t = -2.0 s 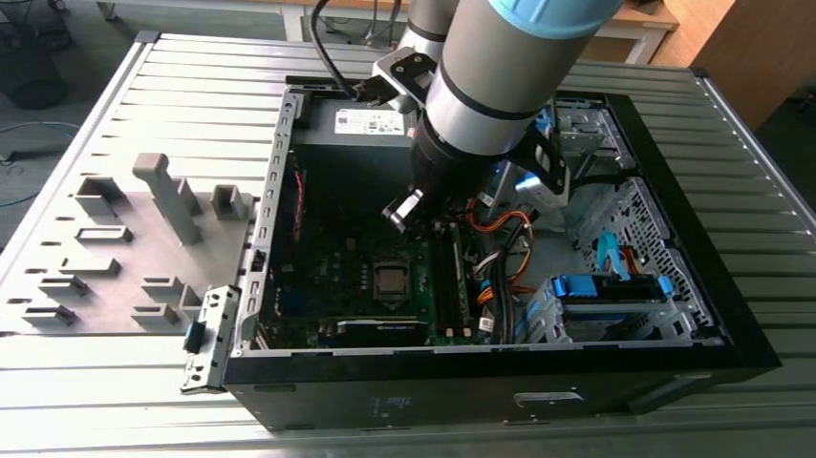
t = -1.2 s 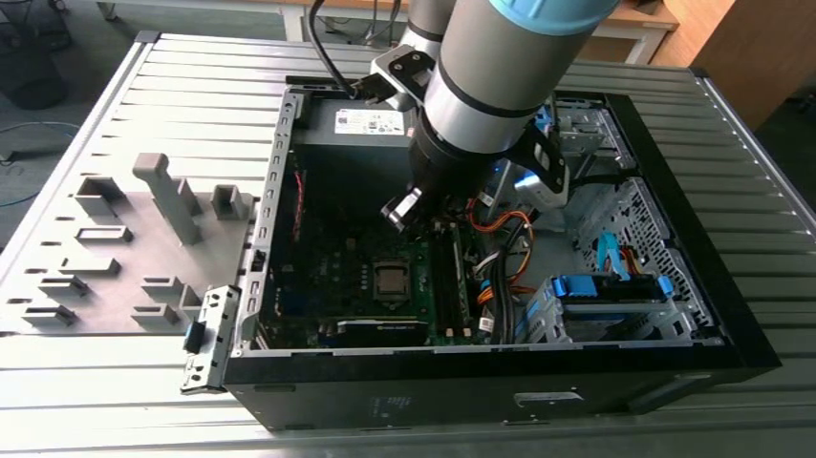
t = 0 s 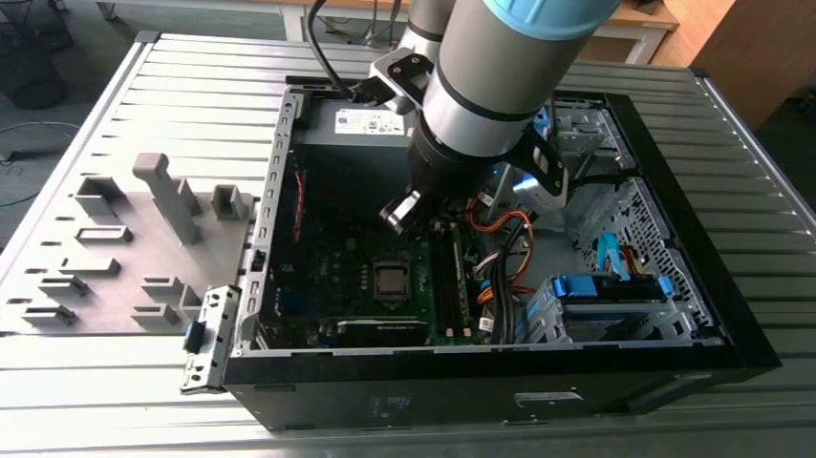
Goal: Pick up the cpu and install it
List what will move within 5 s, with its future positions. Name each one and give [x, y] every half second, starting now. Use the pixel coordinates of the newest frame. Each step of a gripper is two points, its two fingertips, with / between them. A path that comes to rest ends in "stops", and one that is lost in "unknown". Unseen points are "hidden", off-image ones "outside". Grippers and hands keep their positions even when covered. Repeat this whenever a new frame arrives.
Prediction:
gripper: [423, 228]/[423, 228] [422, 229]/[422, 229] [422, 230]/[422, 230] [422, 230]/[422, 230] [421, 230]/[421, 231] [418, 232]/[418, 232] [411, 237]/[411, 237] [409, 247]/[408, 247] [408, 254]/[407, 255] [406, 259]/[406, 260] [403, 262]/[402, 262]

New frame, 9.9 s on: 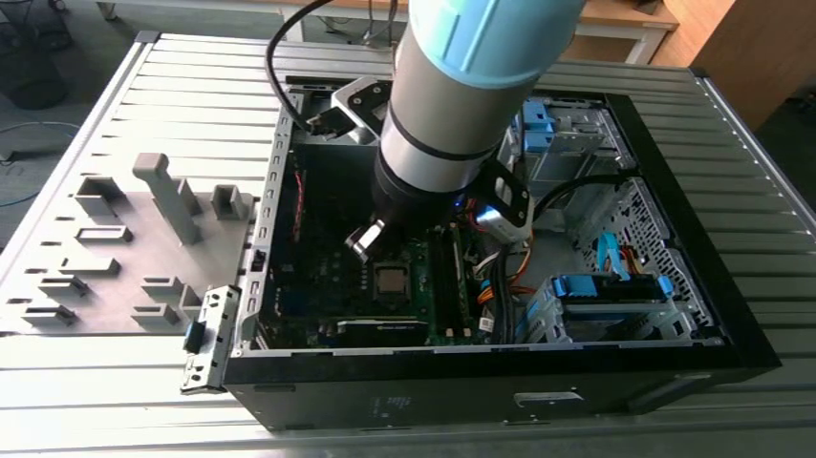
gripper: [397, 252]/[397, 252] [397, 247]/[397, 247] [397, 247]/[397, 247] [399, 246]/[399, 246] [403, 243]/[402, 243] [407, 238]/[406, 238] [414, 235]/[413, 235] [424, 233]/[423, 233] stops

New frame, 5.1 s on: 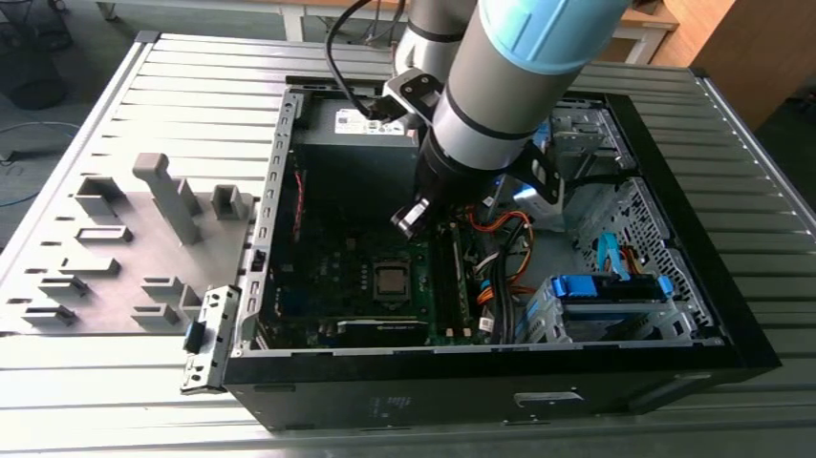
gripper: [430, 231]/[429, 231] [429, 233]/[429, 233] [429, 233]/[429, 233] [429, 233]/[429, 234] [428, 234]/[427, 234] [426, 236]/[426, 236] [424, 238]/[424, 238] [423, 242]/[423, 242] [422, 246]/[422, 246] stops

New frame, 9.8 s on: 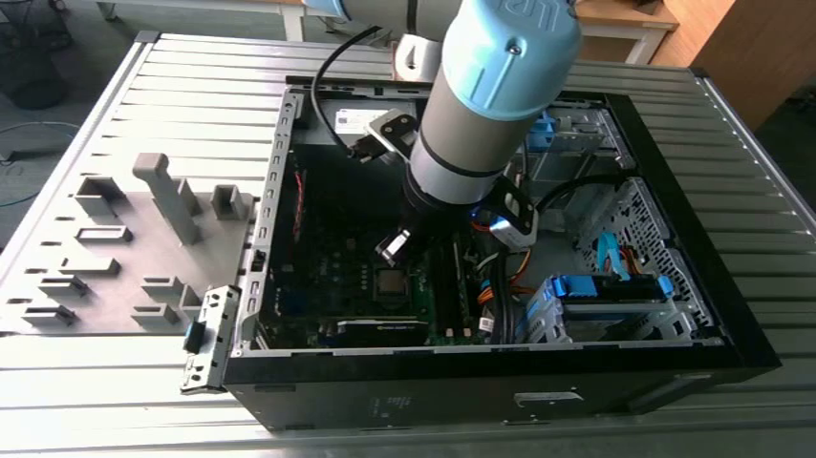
gripper: [416, 261]/[416, 261] [415, 264]/[415, 265] [415, 267]/[415, 267] [415, 270]/[415, 270] [416, 272]/[415, 272] [417, 272]/[417, 273] [418, 275]/[417, 276] [419, 276]/[418, 277] stops

